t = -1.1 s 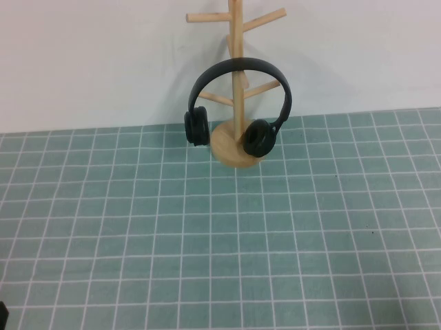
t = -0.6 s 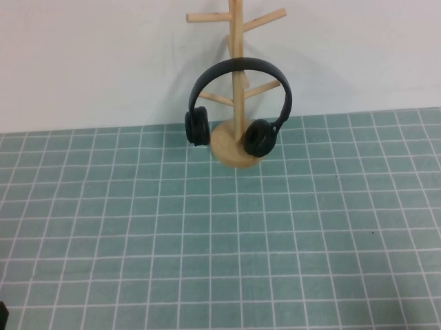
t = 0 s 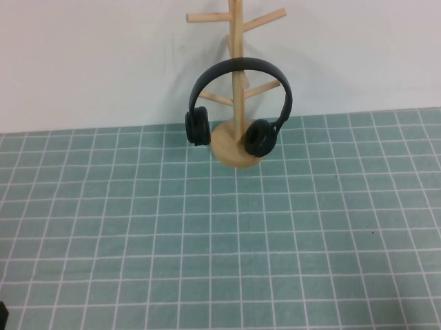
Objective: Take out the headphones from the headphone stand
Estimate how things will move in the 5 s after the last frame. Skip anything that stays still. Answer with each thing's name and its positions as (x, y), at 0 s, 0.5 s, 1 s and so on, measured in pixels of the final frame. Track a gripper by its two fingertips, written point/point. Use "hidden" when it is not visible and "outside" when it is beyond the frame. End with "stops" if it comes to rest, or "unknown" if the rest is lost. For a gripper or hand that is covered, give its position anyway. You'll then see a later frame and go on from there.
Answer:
black headphones: (238, 107) (238, 107) (238, 107) (238, 107) (238, 107) (238, 107) (238, 107) (238, 107) (249, 109) (250, 126) (232, 194)
right gripper: outside outside outside outside outside (283, 148)/(307, 96) (273, 120)/(294, 76) (262, 84)/(277, 51) (268, 72)/(274, 60) (274, 72)/(280, 61) (264, 132)/(271, 122)

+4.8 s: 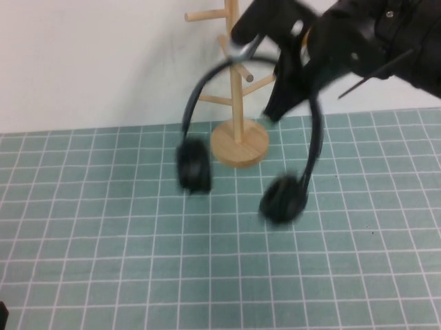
black headphones: (250, 140) (213, 252) (211, 266) stops
right gripper: (278, 72)/(285, 62) (248, 197)/(255, 188) (242, 212)/(254, 202) (231, 203)/(265, 184) outside outside outside outside outside outside outside

